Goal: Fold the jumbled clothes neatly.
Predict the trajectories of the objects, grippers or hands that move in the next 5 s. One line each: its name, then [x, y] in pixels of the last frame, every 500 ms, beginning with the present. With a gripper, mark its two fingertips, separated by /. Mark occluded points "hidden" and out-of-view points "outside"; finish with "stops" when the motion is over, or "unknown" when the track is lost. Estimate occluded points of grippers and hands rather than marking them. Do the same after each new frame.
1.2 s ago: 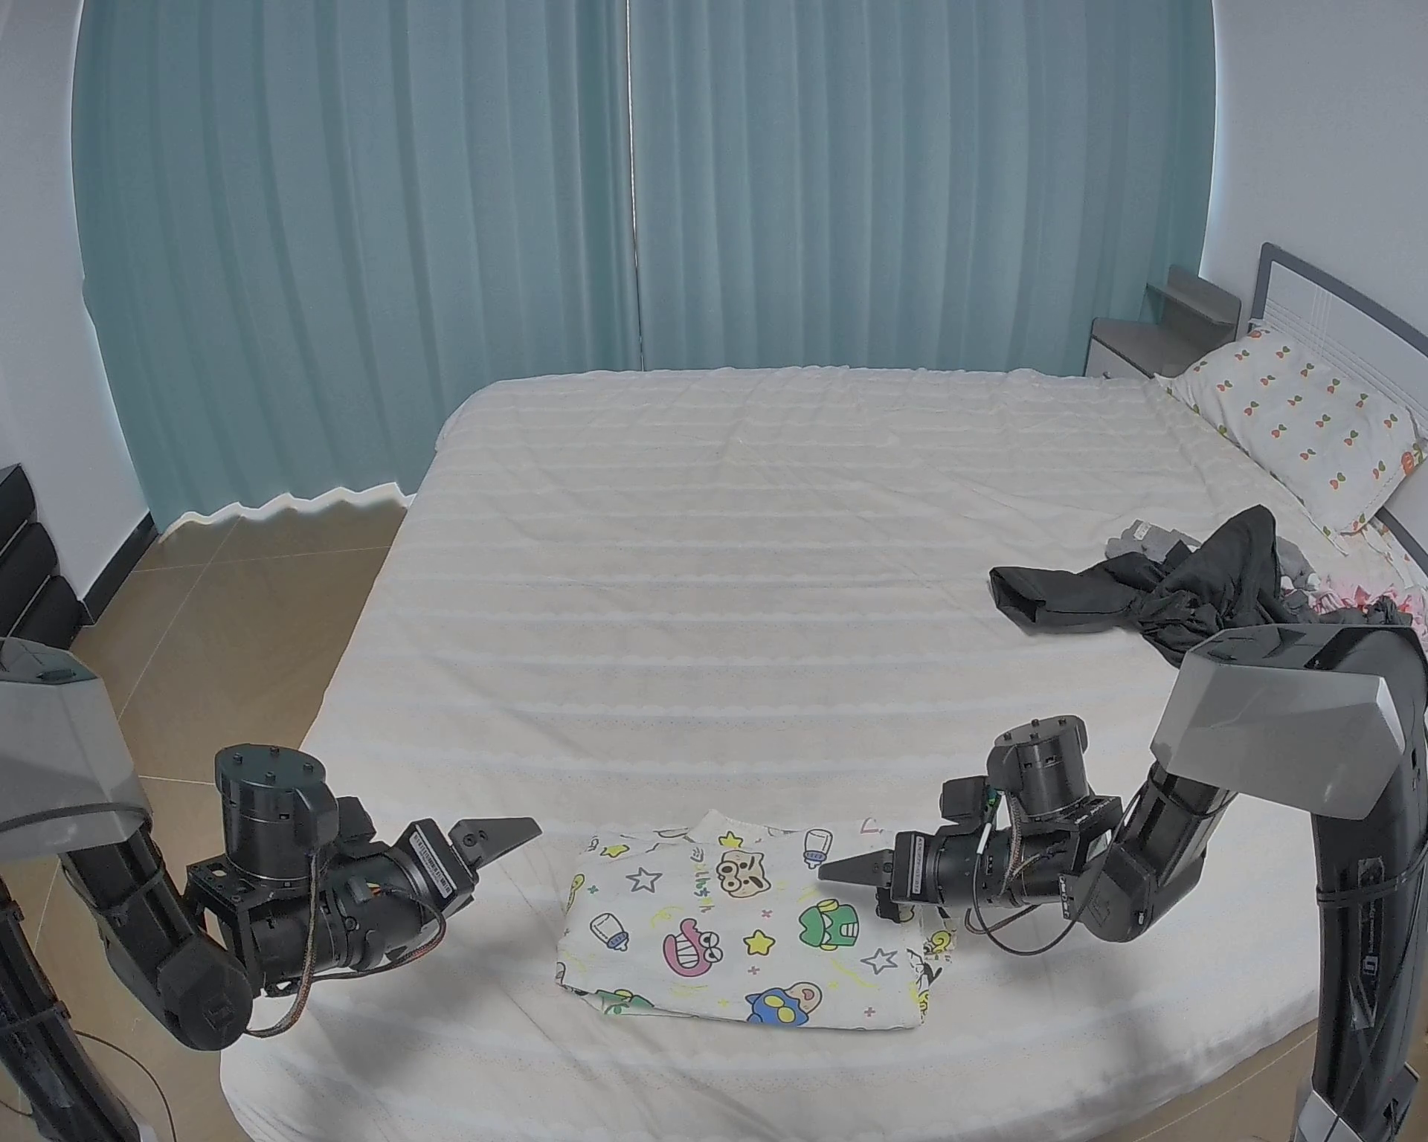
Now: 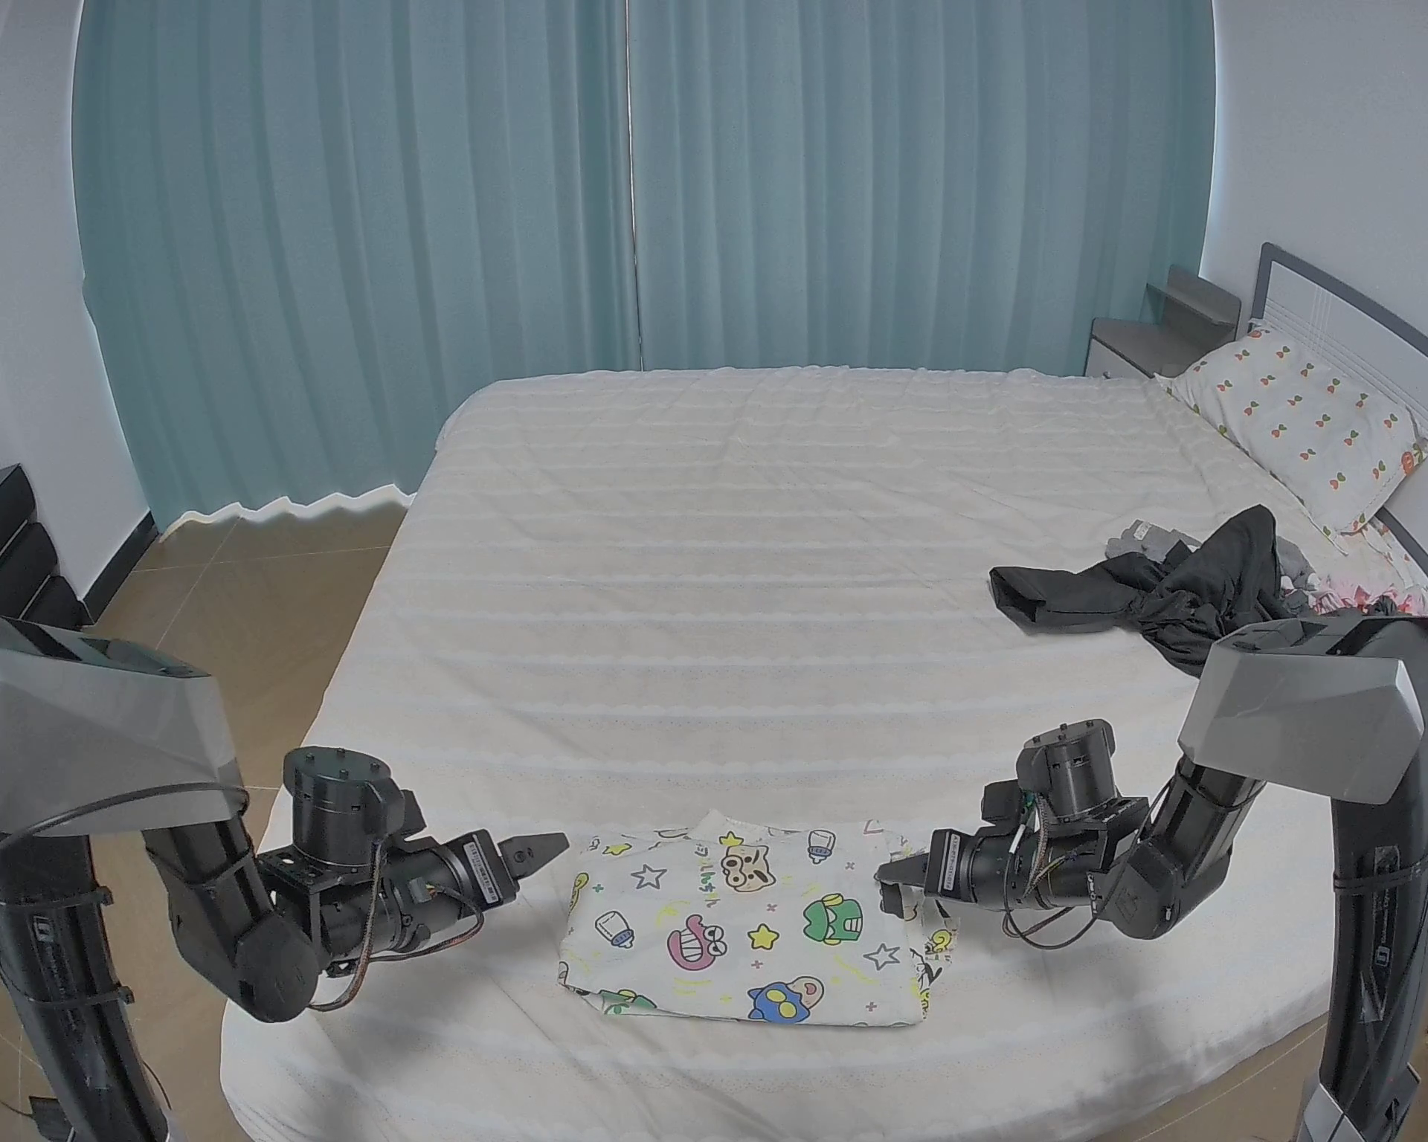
white cartoon-print shirt: [752, 926] [752, 926] [752, 926] [752, 925] [752, 924] [759, 924] [783, 918] [807, 911] [795, 913] [777, 916] [771, 914]
robot's left gripper: [478, 874]/[563, 846] [507, 887]/[597, 882] [553, 886]/[644, 887] [589, 896]/[666, 899] [631, 903]/[638, 902] [674, 904]/[681, 904] [698, 884]/[705, 884] [713, 890]/[720, 890] [682, 879]/[689, 877] [639, 863]/[646, 861] [580, 864]/[669, 839]
robot's right gripper: [878, 869]/[915, 878] [880, 899]/[955, 900] [855, 901]/[934, 891] [828, 907]/[884, 899] [842, 889]/[849, 889] [851, 886]/[858, 886] [882, 875]/[889, 876] [915, 860]/[921, 861] [905, 873]/[911, 874] [886, 876]/[893, 876] [855, 854]/[931, 861]

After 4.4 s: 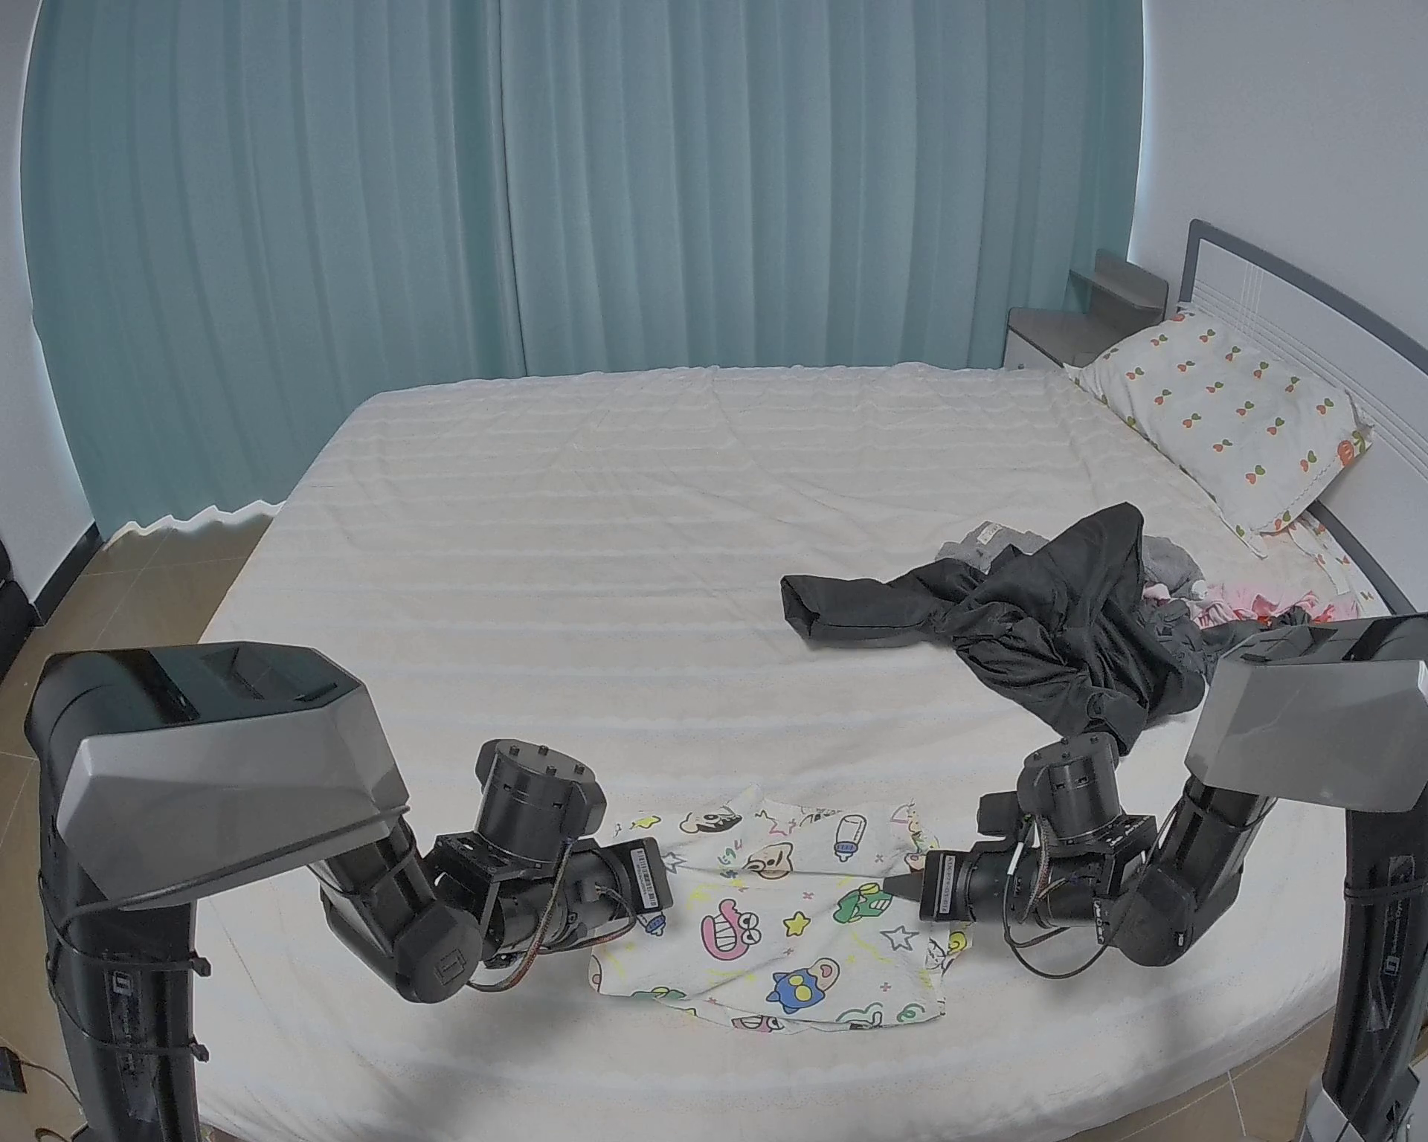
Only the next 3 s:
robot's left gripper: [644, 868]/[651, 867] [599, 866]/[666, 849] [555, 836]/[645, 805] [480, 769]/[572, 726] [288, 715]/[394, 657] [15, 740]/[92, 682] outside
robot's right gripper: [889, 880]/[895, 881] [854, 865]/[921, 870] [876, 834]/[951, 845] [971, 752]/[1053, 768] [1170, 716]/[1254, 724] [1356, 818]/[1427, 796] [1379, 915]/outside

